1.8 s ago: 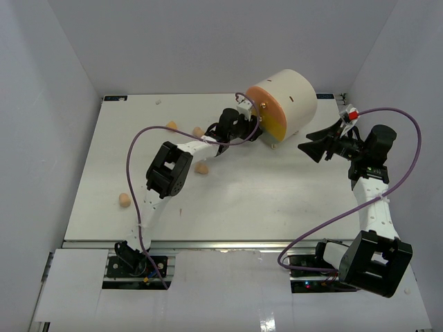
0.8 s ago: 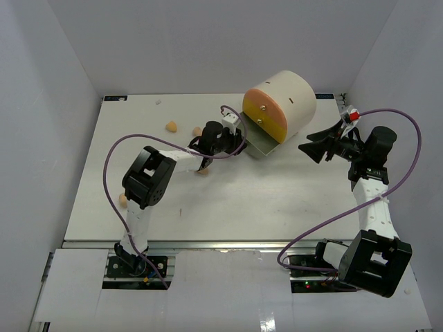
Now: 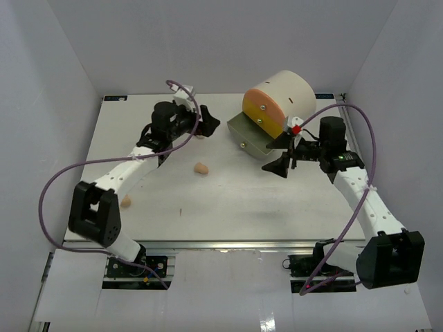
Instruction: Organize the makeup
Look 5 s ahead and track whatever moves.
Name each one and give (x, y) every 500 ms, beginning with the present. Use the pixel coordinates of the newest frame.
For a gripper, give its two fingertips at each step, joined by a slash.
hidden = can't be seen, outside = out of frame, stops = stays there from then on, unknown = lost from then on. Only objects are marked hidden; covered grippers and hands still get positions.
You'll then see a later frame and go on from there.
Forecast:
beige makeup sponge: (201, 168) (201, 168) (201, 168) (201, 168) (225, 147) (245, 129) hidden (261, 127) hidden hidden hidden
beige makeup sponge: (199, 133) (199, 133) hidden hidden hidden (199, 133) (199, 133) hidden (199, 133) (201, 132) (211, 124)
robot's left gripper: (201, 117)/(220, 122) (153, 150)/(177, 156) (147, 152)/(171, 158) (146, 152)/(170, 158) (146, 152)/(171, 158) (151, 153)/(175, 160) (166, 156)/(187, 164) (192, 143)/(210, 140) (191, 137)/(205, 129) (193, 135)/(199, 131) (201, 132)/(204, 131)
robot's right gripper: (261, 166)/(266, 147) (206, 179)/(210, 161) (196, 169)/(203, 155) (200, 172)/(202, 169) (217, 142)/(218, 140) (253, 138)/(256, 135) (252, 140)/(262, 128) (256, 170)/(261, 154) (260, 169)/(265, 154) (263, 167)/(268, 152) (267, 165)/(273, 150)

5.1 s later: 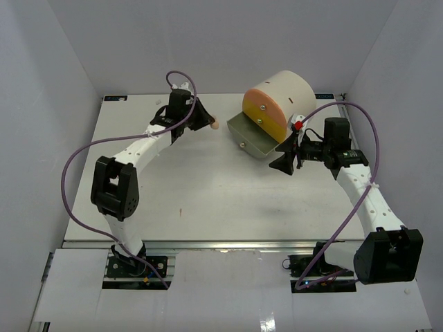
beige makeup sponge: (214, 122) (244, 118) (266, 132) stops
orange teardrop makeup sponge: hidden (171, 127) (171, 127) (171, 127) hidden (172, 128) (183, 127) (222, 119) (243, 127) (246, 126) (240, 129)
robot's left gripper: (211, 122)/(214, 120) (238, 115)/(245, 112) (238, 120)/(249, 115) (183, 114)/(192, 109) (167, 131)/(181, 125) (167, 129)/(175, 126) (180, 132)/(182, 132) (224, 121)/(226, 120) (241, 129)/(245, 127) (241, 121)/(251, 117) (223, 146)/(234, 144)
robot's right gripper: (269, 164)/(275, 149) (275, 162)/(282, 148) (275, 162)/(281, 147) (274, 163)/(281, 148) (274, 163)/(281, 148) (274, 163)/(281, 148) (278, 161)/(285, 147) (281, 159)/(288, 146) (282, 159)/(289, 146) (282, 159)/(290, 146) (285, 152)/(296, 141)

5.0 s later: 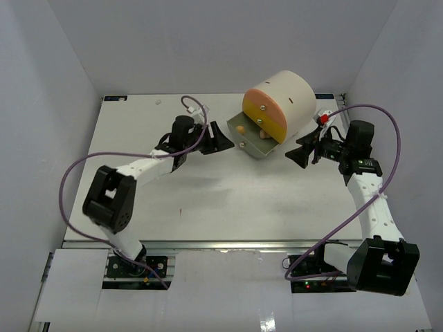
grey-green drawer: (254, 135) (254, 135) (254, 135) (254, 135) (254, 135) (254, 135) (254, 135) (254, 135) (257, 133) (263, 130) (267, 127)
robot's left gripper: (223, 146)/(233, 144) (221, 157)/(232, 153) (224, 152)/(235, 148) (227, 150)/(237, 146) (229, 145)/(238, 142) (229, 147)/(238, 144) (231, 146)/(239, 142) (232, 144)/(241, 140) (236, 140)/(244, 136) (244, 137)/(252, 132) (250, 135)/(257, 129)
robot's right gripper: (285, 152)/(296, 140) (290, 106)/(306, 100) (288, 105)/(302, 100) (281, 104)/(294, 100) (276, 103)/(288, 99) (277, 102)/(290, 98) (278, 103)/(291, 98) (277, 107)/(291, 100) (278, 108)/(289, 102) stops

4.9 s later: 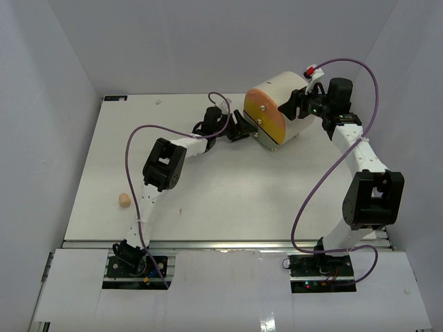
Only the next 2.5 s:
robot's left gripper: (249, 135)/(257, 130) (251, 135)/(258, 129) (239, 137)/(248, 132) (218, 123)/(233, 126) (188, 146)/(205, 160) (179, 154)/(197, 168)
robot's right gripper: (277, 108)/(288, 103) (277, 109)/(288, 103) (276, 113)/(294, 104) (284, 135)/(302, 122) (284, 171)/(302, 158) (297, 165)/(317, 158)

